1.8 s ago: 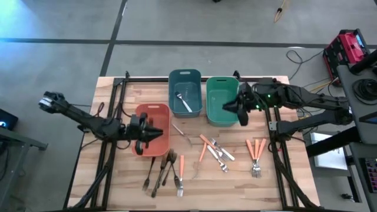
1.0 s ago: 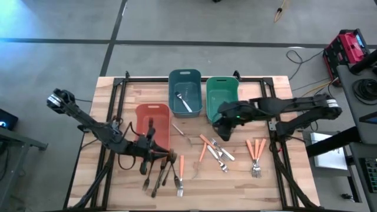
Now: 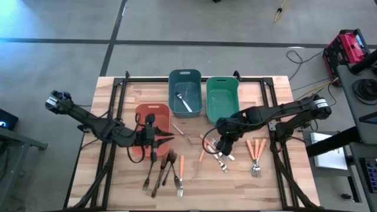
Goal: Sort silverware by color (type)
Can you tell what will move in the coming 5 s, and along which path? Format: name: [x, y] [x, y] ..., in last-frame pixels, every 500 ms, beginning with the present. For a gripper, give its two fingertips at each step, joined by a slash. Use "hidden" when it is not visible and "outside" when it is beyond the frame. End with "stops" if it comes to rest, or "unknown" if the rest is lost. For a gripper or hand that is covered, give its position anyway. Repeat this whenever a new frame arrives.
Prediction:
robot's left gripper: [174, 135]/[174, 137] [169, 131]/[169, 133] [164, 130]/[164, 132] [156, 119]/[156, 121] stops
robot's right gripper: [221, 143]/[222, 142] [220, 143]/[221, 142] [224, 147]/[225, 146] [230, 147]/[231, 146] [226, 148]/[227, 146] [221, 152]/[224, 145] [222, 149]/[226, 143] [223, 148]/[226, 142] [223, 147]/[225, 143] [223, 145]/[224, 145] [219, 145]/[219, 144]

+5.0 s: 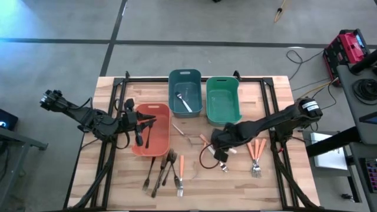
white-handled fork: [223, 145] [200, 112] [196, 75] [198, 77] [190, 73] [184, 82] [185, 86] [186, 90] [187, 94] stops
robot's left gripper: [156, 117]/[156, 119] [154, 108]/[154, 110] [154, 104]/[154, 106] [159, 106]/[159, 107] [155, 98]/[155, 100] [150, 96]/[151, 98] stops
robot's right gripper: [219, 145]/[219, 144] [194, 115]/[194, 114] [193, 75]/[193, 74] [196, 77]/[197, 77] [187, 72]/[187, 72] [182, 79]/[183, 78] [182, 90]/[182, 90] [185, 89]/[185, 88] [185, 91]/[186, 90] stops

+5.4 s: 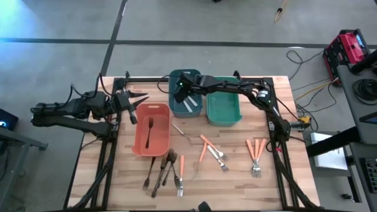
dark metal fork: [149, 174] [149, 174] [149, 174] [149, 174] [149, 174] [149, 174] [149, 174] [149, 174] [148, 175] [147, 177] [149, 183]
robot's left gripper: [148, 94]/[149, 96] [154, 97]/[154, 99] [164, 117]/[164, 118] [162, 150]/[162, 151] [143, 170]/[144, 171] [145, 172]/[146, 174] [147, 171]/[151, 175] [147, 173]/[151, 177] [149, 176]/[149, 176] [142, 177]/[142, 177] [145, 184]/[145, 184]
robot's right gripper: [183, 91]/[187, 89] [182, 87]/[184, 84] [190, 101]/[192, 98] [195, 107]/[196, 104] [195, 107]/[196, 104] [195, 107]/[196, 104] [196, 108]/[197, 105] [197, 111]/[198, 108] [197, 112]/[198, 109] [197, 114]/[198, 111] [197, 118]/[198, 115]

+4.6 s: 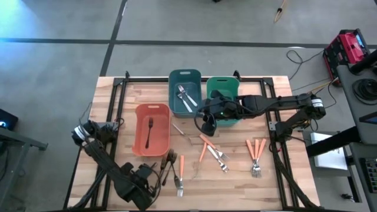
dark metal fork: [147, 178] [150, 185] [161, 174] [154, 124] [150, 125] [149, 128] [151, 132] [152, 135] stops
robot's left gripper: [142, 178]/[142, 178] [147, 185]/[147, 185] [158, 168]/[158, 168] [153, 124]/[153, 124] [148, 128]/[148, 128] [149, 131]/[149, 131] stops
robot's right gripper: [197, 115]/[198, 112] [198, 118]/[199, 115] [201, 124]/[201, 121] [203, 128]/[203, 125] [202, 123]/[202, 120] [202, 116]/[203, 113] stops

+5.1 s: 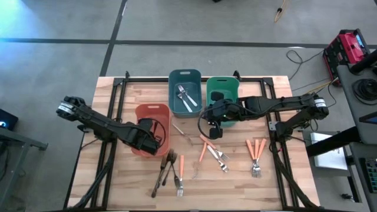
robot's left gripper: [148, 132]/[149, 133] [149, 131]/[149, 131] [154, 128]/[154, 128] [161, 128]/[161, 128] [162, 131]/[162, 131] [160, 136]/[160, 136] [158, 136]/[158, 136] [159, 134]/[159, 134] [158, 127]/[158, 127] [156, 112]/[156, 112] [156, 109]/[156, 109]
robot's right gripper: [202, 117]/[203, 114] [203, 118]/[203, 115] [203, 118]/[203, 115] [203, 118]/[203, 115] [202, 120]/[202, 117] [201, 120]/[201, 116] [201, 120]/[201, 117] [201, 120]/[202, 117] [202, 128]/[204, 126] [209, 144]/[211, 142] [223, 149]/[224, 148]

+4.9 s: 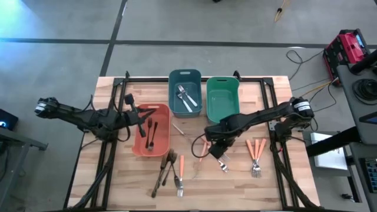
orange-handled fork: [214, 147] [214, 147] [214, 147] [214, 147] [214, 147] [214, 147] [213, 148] [210, 146] [206, 144] [199, 141] [191, 129]
orange-handled fork: [200, 161] [200, 161] [200, 161] [200, 161] [200, 161] [199, 162] [195, 167] stops
robot's right gripper: [222, 150]/[224, 148] [218, 148]/[219, 146] [216, 151]/[219, 147] [215, 151]/[218, 146] [215, 151]/[217, 147] [216, 150]/[217, 149] [216, 150]/[216, 150] [215, 151]/[215, 151] [212, 148]/[212, 148] [202, 143]/[202, 143] [195, 136]/[195, 135]

